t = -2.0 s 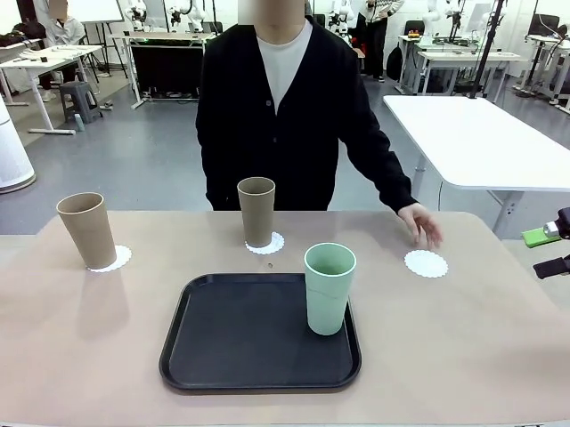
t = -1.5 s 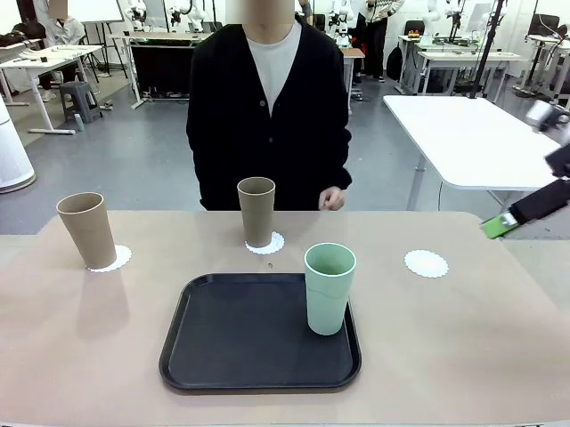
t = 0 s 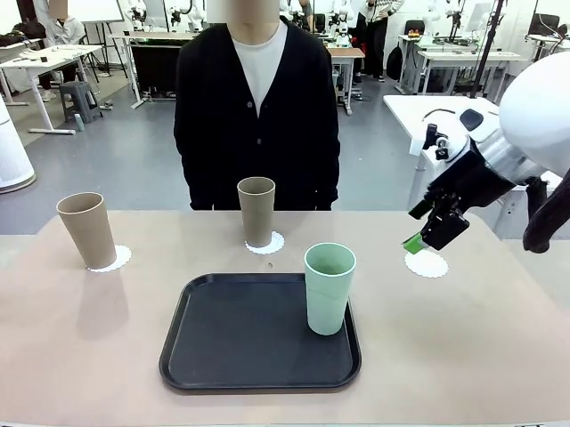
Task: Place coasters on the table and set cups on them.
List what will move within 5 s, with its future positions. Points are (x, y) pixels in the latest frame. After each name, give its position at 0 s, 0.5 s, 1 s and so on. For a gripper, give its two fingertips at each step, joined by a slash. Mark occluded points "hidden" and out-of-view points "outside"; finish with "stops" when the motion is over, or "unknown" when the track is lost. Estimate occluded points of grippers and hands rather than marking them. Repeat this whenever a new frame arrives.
robot's right gripper: (418, 217)/(413, 246) (388, 240)/(400, 275) (386, 264)/(399, 295) (385, 264)/(397, 293) (376, 267)/(391, 297) (361, 270)/(377, 300) (351, 270)/(367, 301) (343, 273)/(359, 304) (336, 277)/(352, 308) (328, 280)/(344, 311) (317, 292)/(325, 307)

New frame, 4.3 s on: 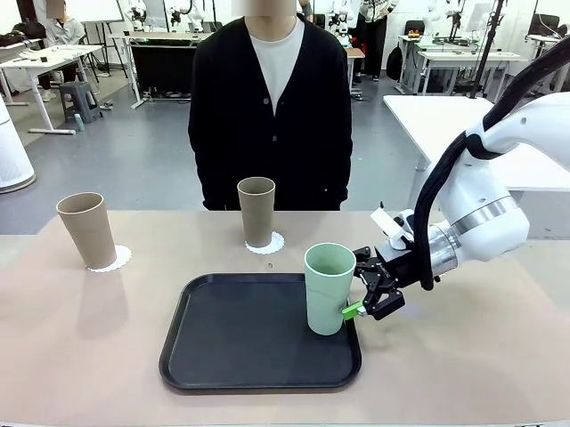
light green cup: (329, 288) (326, 289) (328, 283) (332, 275) (365, 213) (386, 189) (386, 190) (393, 184) (426, 182) (444, 194) (447, 207)
robot's right gripper: (331, 279)/(346, 310) (323, 282)/(339, 313) (316, 286)/(331, 312) (321, 280)/(334, 306) (358, 214)/(369, 236) (378, 192)/(387, 211) (379, 193)/(387, 212) (383, 190)/(391, 208) (423, 185)/(428, 200) (440, 193)/(448, 212) (437, 210)/(447, 229)

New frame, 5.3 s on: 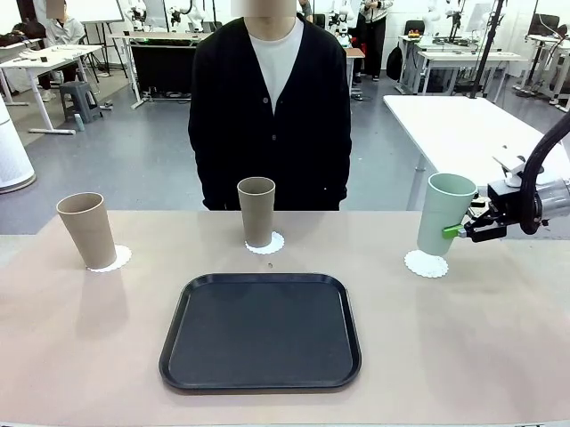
light green cup: (444, 213) (444, 213) (441, 218) (439, 222) (436, 224) (436, 226) (436, 229) stops
robot's right gripper: (434, 214)/(445, 232) (434, 213)/(445, 231) (433, 217)/(443, 235) (430, 222)/(439, 239) (427, 226)/(436, 243) (427, 228)/(436, 245) (427, 231)/(436, 248) (427, 231)/(438, 251) (431, 237)/(444, 257) (448, 240)/(461, 260) (483, 220)/(494, 240)

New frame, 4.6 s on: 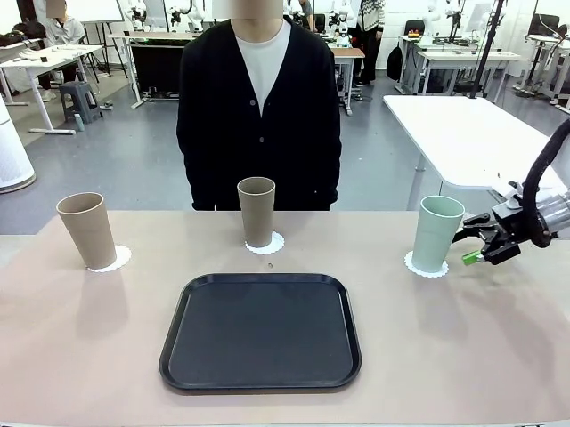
robot's right gripper: (453, 241)/(466, 260) (492, 213)/(501, 233) (511, 197)/(506, 217) (512, 186)/(490, 202) (513, 186)/(492, 202) (512, 186)/(492, 202) (514, 195)/(493, 207) (551, 224)/(540, 202) outside outside outside

